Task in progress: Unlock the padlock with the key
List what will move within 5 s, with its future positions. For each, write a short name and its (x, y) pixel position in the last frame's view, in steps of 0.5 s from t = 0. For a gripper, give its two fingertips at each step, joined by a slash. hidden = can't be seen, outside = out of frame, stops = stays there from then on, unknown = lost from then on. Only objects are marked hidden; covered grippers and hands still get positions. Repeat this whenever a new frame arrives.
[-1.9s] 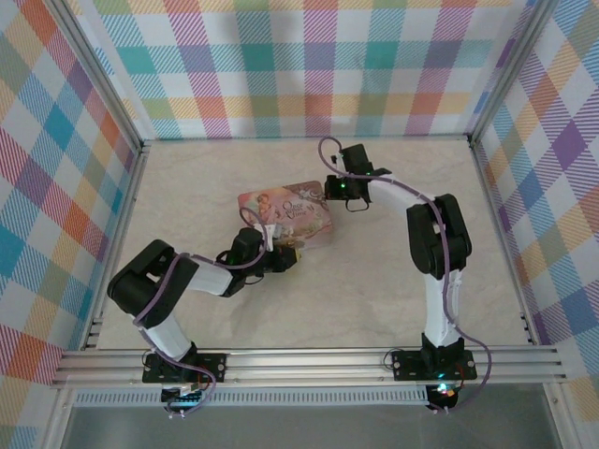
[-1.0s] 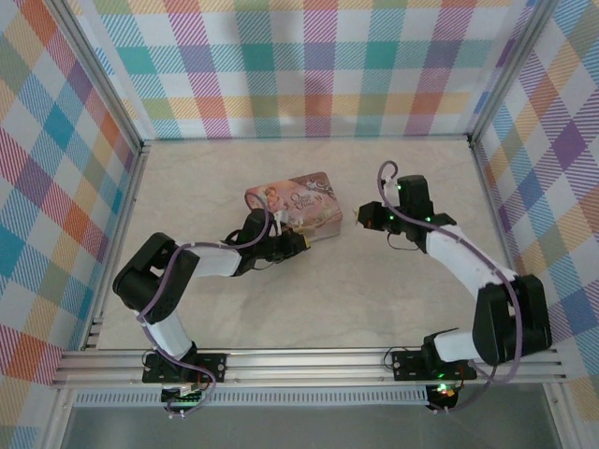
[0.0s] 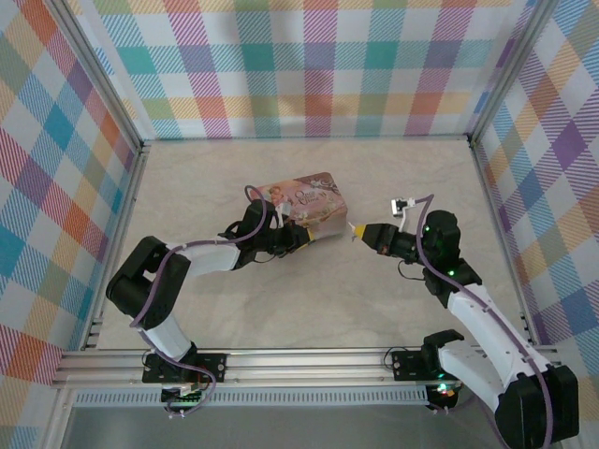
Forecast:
small metal padlock: (309, 234) (310, 234) (310, 234) (310, 233) (311, 232) (311, 232) (312, 230) (312, 227) (311, 223) (310, 222) (307, 219)
small silver key with ring: (353, 230) (354, 234) (351, 243) (335, 249) (321, 247) (319, 245) (317, 243) (315, 239) (314, 234) (314, 232) (312, 229)
robot's left gripper: (310, 239)/(311, 238) (311, 239)/(312, 238) (311, 237)/(312, 237) (311, 237)/(312, 236) (312, 235)/(313, 235) (312, 235)/(313, 234) (312, 234)/(313, 233) (312, 231)/(313, 230) (311, 225)/(312, 224) stops
robot's right gripper: (357, 229)/(357, 229) (357, 232)/(357, 232) (355, 240)/(355, 240) (338, 246)/(338, 247) (324, 245)/(324, 245) (322, 245)/(322, 245) (320, 243)/(320, 244) (319, 239)/(319, 240) (318, 234)/(318, 234) (317, 232)/(317, 232) (314, 229)/(314, 229)

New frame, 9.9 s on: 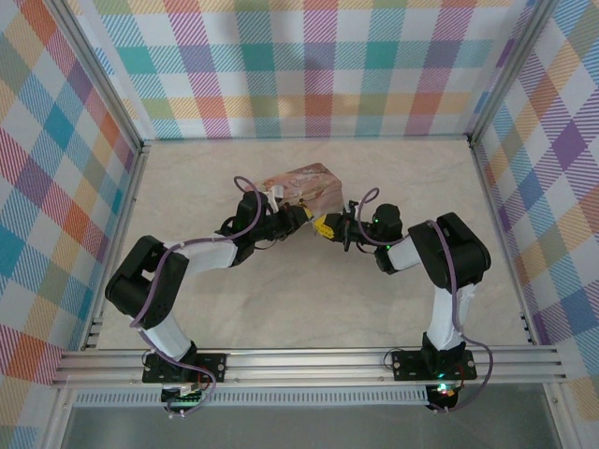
pink illustrated tin box: (295, 201) (297, 204) (300, 206) (300, 206) (298, 205) (300, 208) (307, 213) stops
small metal padlock: (309, 215) (310, 220) (311, 224) (312, 223) (311, 221) (312, 227) (315, 236) stops
small silver key with ring: (314, 224) (314, 228) (315, 232) (315, 232) (314, 229) (316, 233) (321, 241) stops
robot's left gripper: (312, 218)/(312, 217) (313, 218)/(314, 217) (312, 227)/(313, 226) (314, 227)/(315, 226) (313, 224)/(314, 223) (311, 228)/(312, 227) (316, 240)/(316, 239) stops
robot's right gripper: (315, 222)/(315, 222) (316, 221)/(316, 222) (318, 232)/(318, 233) (318, 231)/(318, 231) (316, 227)/(316, 227) (316, 226)/(316, 229) (322, 228)/(323, 233) (327, 237)/(328, 243) (326, 245)/(327, 249) (325, 243)/(326, 246) (320, 249)/(321, 252)

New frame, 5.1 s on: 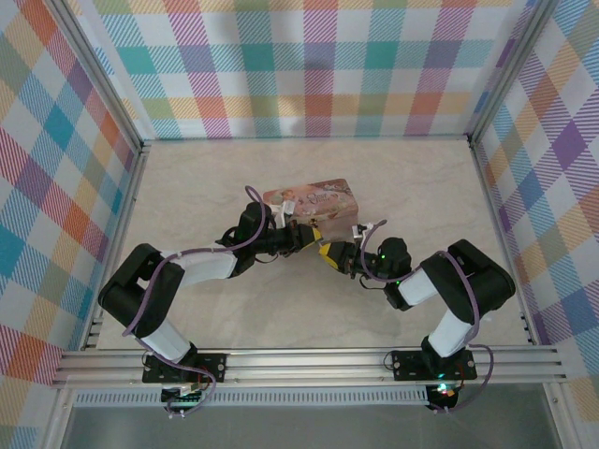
pink illustrated tin box: (311, 212) (311, 212) (311, 210) (310, 207) (312, 207) (305, 203) (303, 198) (304, 198) (309, 206) (311, 214) (310, 218)
small metal padlock: (317, 235) (317, 234) (317, 229) (317, 224) (318, 221) (315, 219) (314, 216) (314, 222) (317, 231) (315, 243) (313, 245)
small silver key with ring: (321, 245) (320, 244) (320, 240) (320, 234) (322, 231) (319, 229) (318, 225) (318, 228) (323, 234) (319, 249) (317, 254)
robot's left gripper: (319, 237)/(320, 237) (318, 237)/(319, 237) (319, 234)/(320, 233) (317, 227)/(318, 226) (321, 224)/(322, 224) (317, 222)/(318, 222) (315, 218)/(316, 218) (316, 223)/(317, 222) (318, 234)/(319, 233) (316, 245)/(317, 245) (315, 248)/(316, 247)
robot's right gripper: (320, 249)/(321, 251) (321, 248)/(322, 249) (325, 242)/(325, 243) (321, 235)/(321, 236) (325, 233)/(326, 233) (320, 230)/(320, 230) (319, 225)/(319, 226) (320, 224)/(320, 227) (326, 225)/(325, 228) (332, 230)/(333, 233) (338, 247)/(343, 249)

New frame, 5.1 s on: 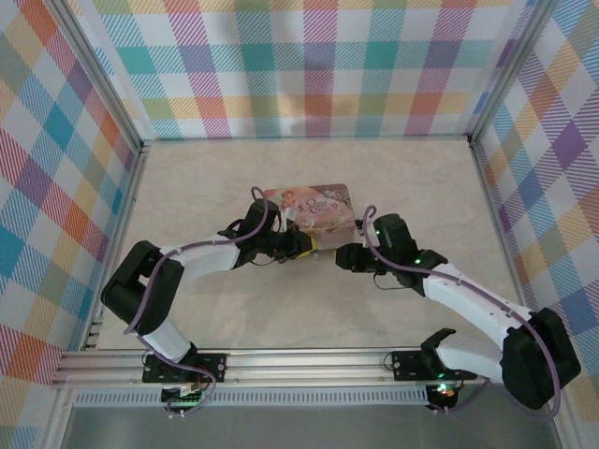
robot's left gripper: (314, 248)/(315, 248) (313, 250)/(314, 249) (313, 249)/(314, 249) (313, 249)/(315, 249) (312, 249)/(314, 248) (299, 256)/(307, 251) (266, 245)/(282, 238) (245, 235)/(265, 223) (258, 223)/(276, 211) stops
robot's right gripper: (335, 256)/(341, 256) (319, 265)/(331, 262) (311, 260)/(322, 256) (311, 259)/(317, 256) (314, 257)/(314, 257) (309, 268)/(309, 268) (308, 271)/(308, 270) (308, 271)/(309, 270) (309, 270)/(310, 270) (312, 267)/(313, 266) (314, 264)/(314, 263)

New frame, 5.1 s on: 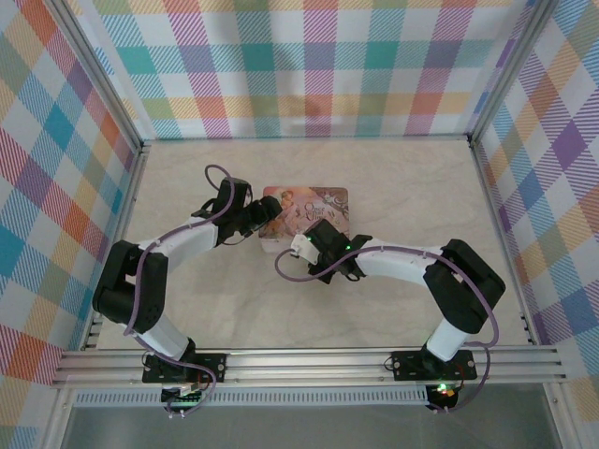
robot's left gripper: (262, 222)/(279, 210) (265, 222)/(281, 209) (258, 221)/(275, 207) (244, 229)/(262, 216) (233, 246)/(253, 232) (233, 249)/(253, 236) (233, 250)/(253, 237) (233, 249)/(254, 236) (220, 240)/(249, 225) (187, 229)/(222, 223) (180, 229)/(212, 222)
robot's right gripper: (313, 263)/(314, 263) (304, 256)/(305, 256) (306, 250)/(306, 249) (321, 243)/(321, 243) (370, 231)/(370, 231) (399, 235)/(400, 235) (395, 242)/(397, 243) (396, 230)/(408, 236) (400, 214)/(430, 227) (417, 218)/(450, 227) (401, 217)/(433, 220)

